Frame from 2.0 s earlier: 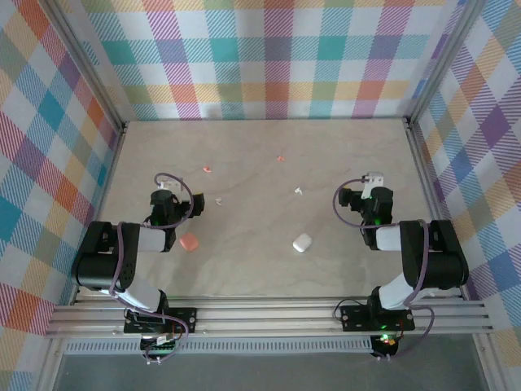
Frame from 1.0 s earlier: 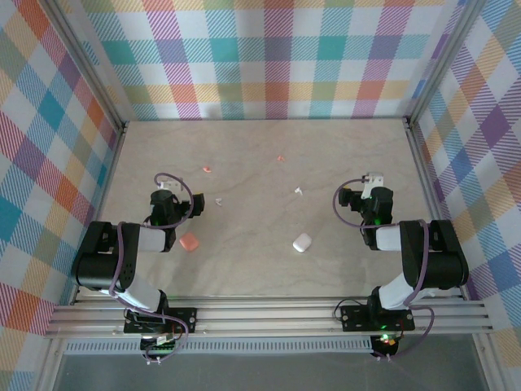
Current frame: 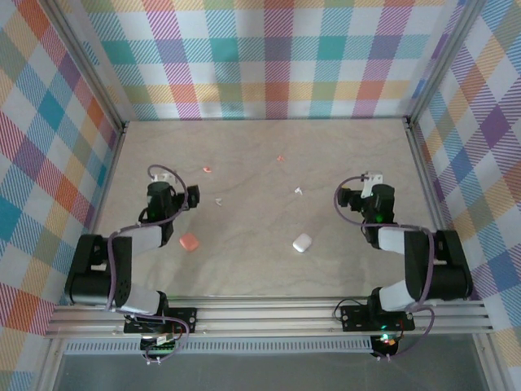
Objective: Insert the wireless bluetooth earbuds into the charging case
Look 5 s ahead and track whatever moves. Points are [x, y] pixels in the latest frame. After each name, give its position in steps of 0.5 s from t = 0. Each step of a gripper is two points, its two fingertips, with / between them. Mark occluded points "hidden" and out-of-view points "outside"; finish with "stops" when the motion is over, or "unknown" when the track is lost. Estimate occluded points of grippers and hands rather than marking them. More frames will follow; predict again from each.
white charging case: [302, 243] [302, 243] [302, 243] [302, 243] [302, 243] [302, 243] hidden hidden hidden hidden [288, 194]
robot's left gripper: [164, 190]/[191, 187] [158, 190]/[186, 182] [211, 221]/[236, 218] [227, 225]/[253, 223] [226, 226]/[252, 224] [233, 217]/[256, 221] [255, 216]/[269, 232] [285, 191]/[298, 206] [294, 193]/[301, 200] stops
robot's right gripper: [345, 187]/[372, 187] [323, 182]/[350, 188] [301, 225]/[323, 226] [285, 245]/[309, 237] [291, 248]/[309, 239] [291, 240]/[307, 236] [277, 196]/[293, 199] [285, 193]/[298, 198] [285, 193]/[297, 199] [289, 187]/[303, 197] [285, 187]/[300, 200]

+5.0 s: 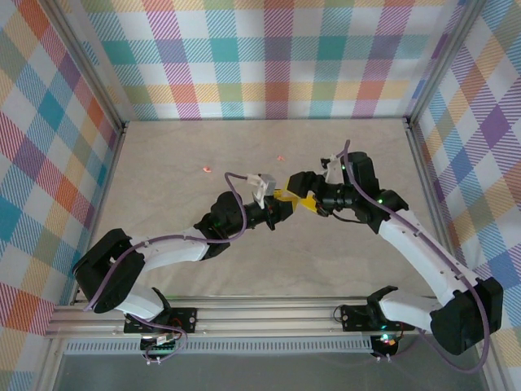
white charging case: [288, 194] [273, 182] [270, 174] [274, 169] [276, 166] [278, 167] [276, 178] [274, 183] [271, 184] [250, 204] [248, 217]
robot's left gripper: [294, 196]/[297, 199] [285, 192]/[288, 195] [273, 171]/[274, 173] [278, 167]/[279, 167] [282, 165]/[282, 165] [282, 170]/[282, 174] [266, 176]/[268, 185] [272, 186]/[273, 190] [268, 188]/[269, 190] [246, 206]/[248, 209] [245, 218]/[247, 222]
robot's right gripper: [285, 187]/[299, 200] [287, 189]/[297, 194] [290, 184]/[293, 183] [282, 180]/[284, 178] [279, 175]/[279, 174] [281, 177]/[282, 176] [281, 189]/[281, 186] [280, 192]/[280, 190] [279, 191]/[282, 183] [269, 206]/[275, 191] [252, 223]/[257, 206]

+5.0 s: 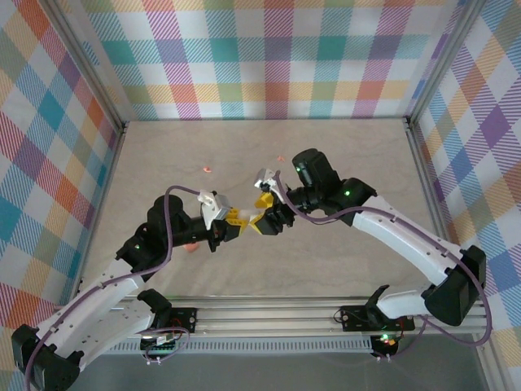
white charging case: [248, 217] [247, 215] [245, 216] [243, 217] [240, 221] [241, 228] [243, 229] [244, 227] [245, 224] [246, 221] [243, 219]
robot's left gripper: [245, 218]/[247, 222] [244, 217]/[246, 220] [243, 222]/[244, 226] [240, 223]/[242, 227] [236, 225]/[239, 229] [238, 232]/[240, 236] [240, 233]/[242, 236] [241, 231]/[243, 234] [241, 229]/[243, 232] [243, 225]/[245, 228] [241, 222]/[243, 225]
robot's right gripper: [252, 223]/[257, 206] [252, 216]/[258, 201] [254, 205]/[262, 191] [255, 200]/[265, 189] [276, 179]/[287, 176] [295, 184]/[305, 183] [297, 187]/[306, 186] [296, 188]/[305, 186] [297, 186]/[305, 185] [294, 185]/[302, 182] [289, 186]/[299, 181]

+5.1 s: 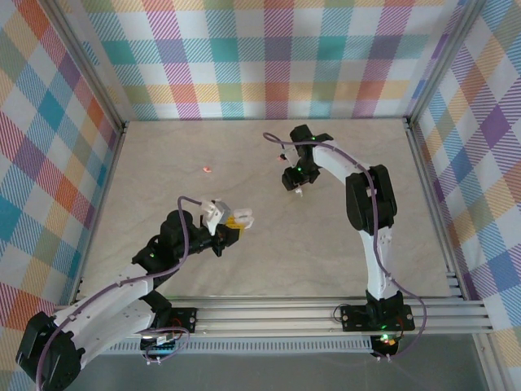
white charging case: [243, 219] [243, 219] [242, 220] [242, 220] [241, 221] [240, 222] [240, 222] [246, 212] [252, 201] [254, 193] [250, 193]
robot's left gripper: [240, 223]/[243, 226] [240, 223]/[243, 226] [239, 224]/[242, 227] [239, 225]/[241, 228] [238, 225]/[240, 228] [238, 226]/[240, 229] [237, 226]/[240, 229] [244, 216]/[246, 219] [251, 203]/[254, 206] [253, 199]/[255, 202] [249, 201]/[251, 205]
robot's right gripper: [290, 186]/[301, 181] [295, 192]/[304, 188] [295, 194]/[304, 189] [293, 191]/[301, 187] [296, 193]/[302, 189] [294, 192]/[302, 188] [295, 191]/[300, 189] [292, 176]/[297, 176] [274, 166]/[278, 164] [265, 174]/[268, 171] [257, 183]/[260, 180]

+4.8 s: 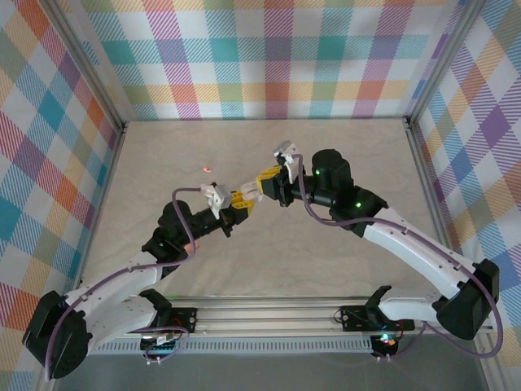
white charging case: [252, 192] [247, 193] [243, 194] [243, 195] [246, 196] [247, 195] [237, 201] [219, 215] [212, 221] [210, 223] [210, 224]
white earbud: hidden hidden hidden hidden [247, 199] hidden [239, 203] [221, 217] [214, 223] [212, 226] [212, 227]
robot's left gripper: [250, 198]/[253, 201] [246, 199]/[249, 203] [242, 200]/[245, 204] [242, 202]/[245, 205] [244, 202]/[246, 205] [247, 200]/[249, 204] [235, 208]/[238, 211] [216, 221]/[219, 224] [211, 227]/[214, 230] [209, 229]/[212, 232] [208, 230]/[211, 234]
robot's right gripper: [258, 179]/[261, 176] [255, 186]/[258, 183] [251, 190]/[254, 186] [247, 197]/[250, 191] [244, 203]/[252, 191] [250, 185]/[257, 175] [260, 179]/[266, 178] [226, 188]/[231, 187] [216, 194]/[226, 190] [214, 202]/[224, 196] [214, 201]/[224, 196]

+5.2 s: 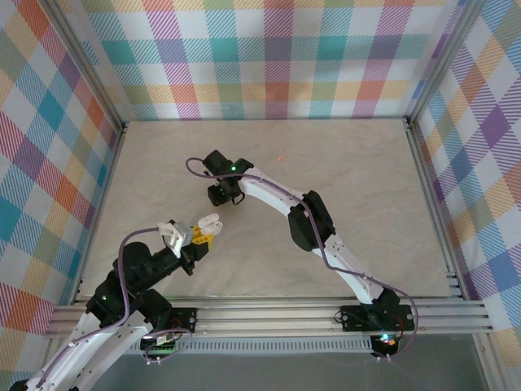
white charging case: [210, 225] [206, 222] [205, 219] [207, 218] [205, 218] [204, 219] [204, 220] [204, 220] [206, 219] [217, 214] [233, 205]
white earbud: [212, 227] [208, 225] [208, 222] [209, 221] [207, 221] [207, 222] [207, 222] [207, 222] [209, 222] [219, 216] [236, 207]
robot's left gripper: [209, 231]/[212, 234] [205, 229]/[208, 232] [205, 226]/[208, 229] [206, 225]/[209, 228] [204, 225]/[207, 228] [204, 226]/[207, 228] [204, 227]/[207, 229] [204, 227]/[207, 229] [205, 226]/[208, 229] [215, 221]/[218, 224] [233, 212]/[236, 214]
robot's right gripper: [215, 200]/[224, 196] [218, 200]/[225, 196] [238, 207]/[244, 204] [220, 191]/[228, 187] [218, 201]/[226, 196] [216, 203]/[224, 197] [217, 202]/[224, 197] [219, 201]/[224, 197] [230, 199]/[235, 196] [249, 182]/[255, 181] [262, 163]/[267, 163]

